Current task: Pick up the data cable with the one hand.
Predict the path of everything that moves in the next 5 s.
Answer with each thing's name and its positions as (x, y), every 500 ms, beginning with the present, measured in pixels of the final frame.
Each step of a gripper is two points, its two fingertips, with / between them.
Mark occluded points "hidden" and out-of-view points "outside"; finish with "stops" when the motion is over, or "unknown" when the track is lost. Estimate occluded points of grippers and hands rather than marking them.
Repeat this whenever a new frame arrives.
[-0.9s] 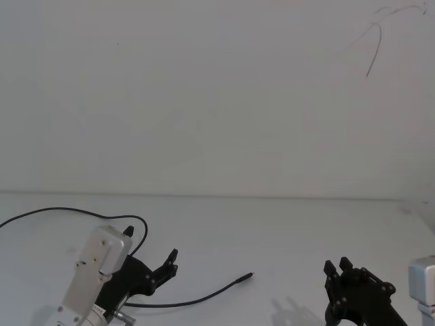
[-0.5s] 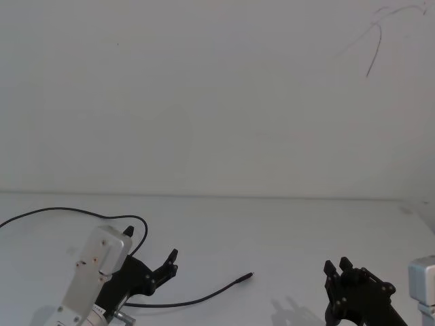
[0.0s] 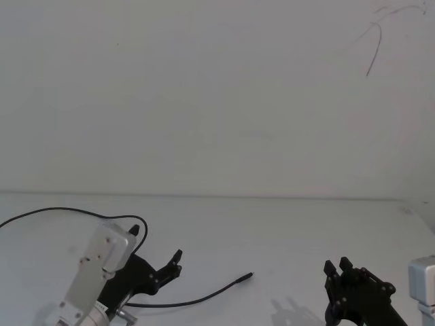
left gripper: (137, 225)/(181, 251) (161, 232)/(197, 265) (179, 246)/(207, 285) (190, 263)/(212, 303) (192, 264)/(215, 300) (197, 267)/(221, 302) (202, 275)/(220, 302) (203, 276)/(217, 296) (203, 272)/(212, 286) (203, 268)/(208, 276) (199, 269)/(202, 274)

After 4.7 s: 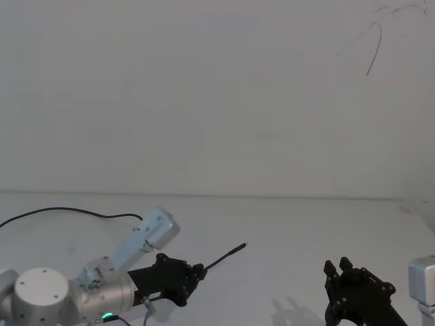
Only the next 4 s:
black data cable: (128, 249) (127, 253) (125, 256) (124, 259) stops
left gripper: (203, 267)/(206, 272) (197, 270)/(200, 275) (191, 273)/(194, 279) (185, 276)/(188, 283) stops
right gripper: (328, 261)/(344, 257) (329, 258)/(345, 255) (330, 256)/(346, 252) (330, 253)/(347, 250) (320, 224)/(336, 222) (303, 207)/(319, 205) (287, 195)/(302, 193) (274, 181)/(289, 179) (266, 175)/(281, 173)

